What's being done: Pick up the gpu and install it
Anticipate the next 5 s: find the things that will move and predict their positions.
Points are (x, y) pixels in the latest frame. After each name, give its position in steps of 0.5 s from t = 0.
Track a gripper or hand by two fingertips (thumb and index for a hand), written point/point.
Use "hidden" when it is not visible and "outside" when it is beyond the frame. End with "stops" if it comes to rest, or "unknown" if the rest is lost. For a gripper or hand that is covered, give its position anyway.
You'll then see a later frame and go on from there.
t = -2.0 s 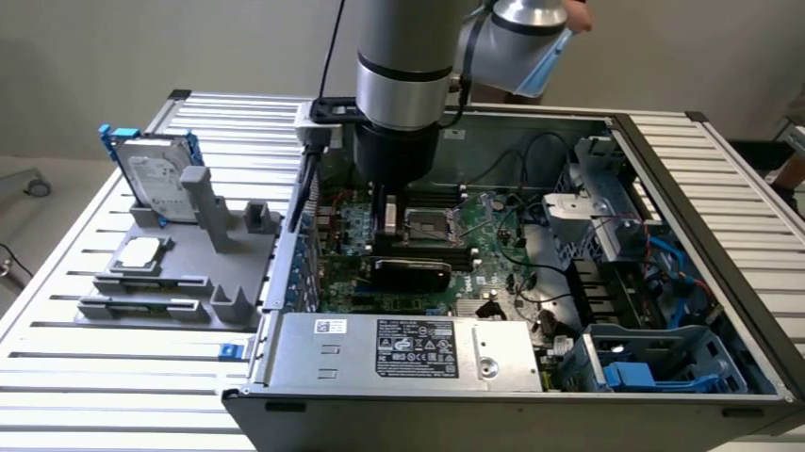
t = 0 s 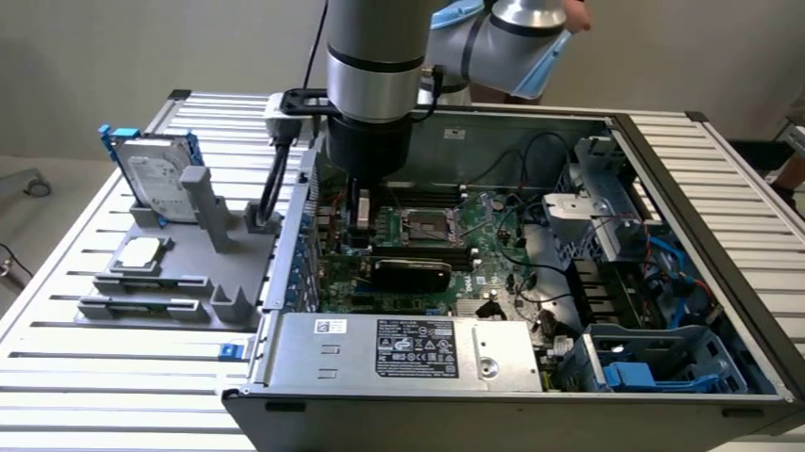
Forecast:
gripper: (360, 245)/(360, 245) (350, 244)/(350, 245) (346, 245)/(346, 246) (342, 247)/(342, 247) (337, 246)/(337, 246) (333, 245)/(333, 245) (329, 243)/(329, 244) (326, 241)/(326, 242) (323, 240)/(323, 241) stops

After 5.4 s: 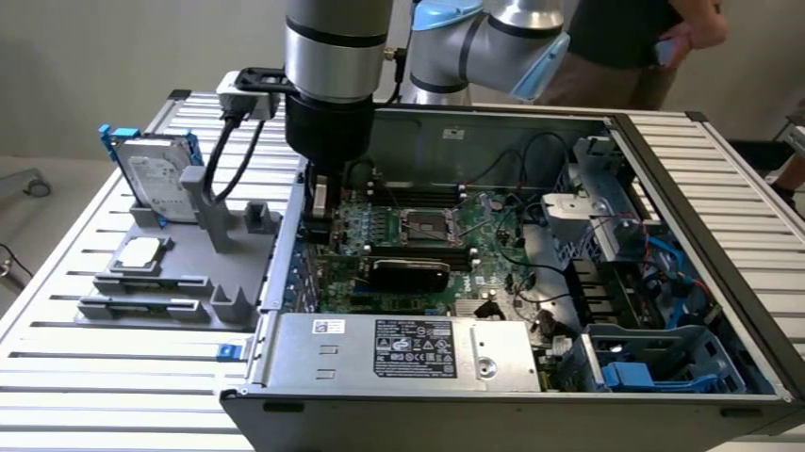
human hand: (659, 38)/(665, 68) (688, 37)/(691, 68) (706, 37)/(706, 68) (684, 38)/(680, 69) (674, 39)/(670, 70) (671, 40)/(669, 71) (663, 40)/(660, 71) (636, 38)/(632, 69) (619, 32)/(617, 63) (608, 29)/(607, 59) (602, 27)/(599, 57)

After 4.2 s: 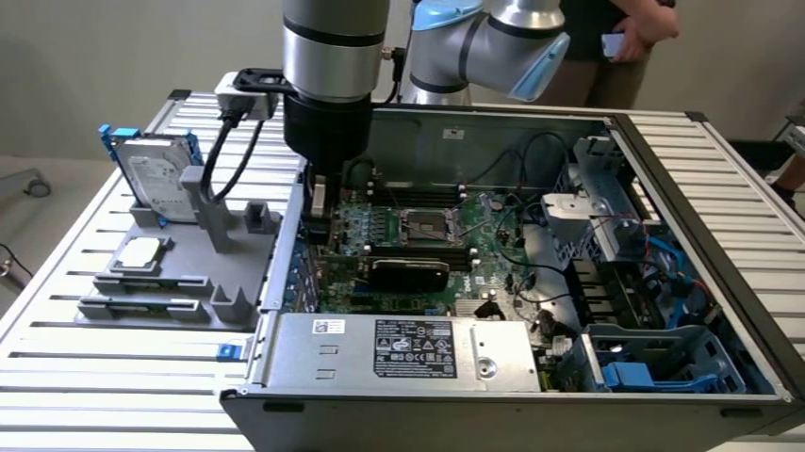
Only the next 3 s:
human hand: (613, 30)/(611, 60) (606, 28)/(603, 58) (599, 26)/(596, 56) (596, 27)/(593, 58) (583, 30)/(580, 61) (566, 33)/(562, 64) outside
gripper: (319, 242)/(319, 242) (318, 237)/(318, 237) (320, 234)/(320, 234) (331, 234)/(331, 234) (348, 234)/(348, 234) (369, 234)/(369, 234) (382, 230)/(382, 231)

